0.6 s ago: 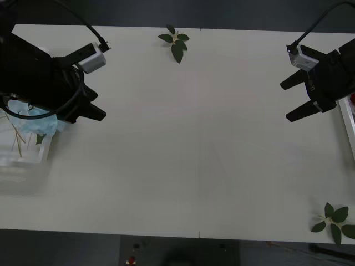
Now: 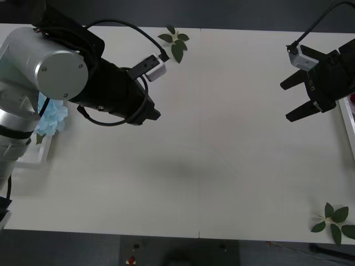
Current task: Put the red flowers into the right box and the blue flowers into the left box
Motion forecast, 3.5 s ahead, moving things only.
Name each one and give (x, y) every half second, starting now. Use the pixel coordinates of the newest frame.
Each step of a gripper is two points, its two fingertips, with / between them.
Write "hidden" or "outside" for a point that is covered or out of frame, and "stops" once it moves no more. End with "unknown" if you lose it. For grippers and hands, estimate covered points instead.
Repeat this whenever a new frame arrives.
robot's left gripper: (157, 113)/(147, 99) (134, 89)/(124, 78) (123, 92)/(116, 81) (145, 82)/(140, 69) (145, 104)/(139, 92) (149, 107)/(143, 93) (146, 106)/(141, 92) (125, 112)/(124, 98)

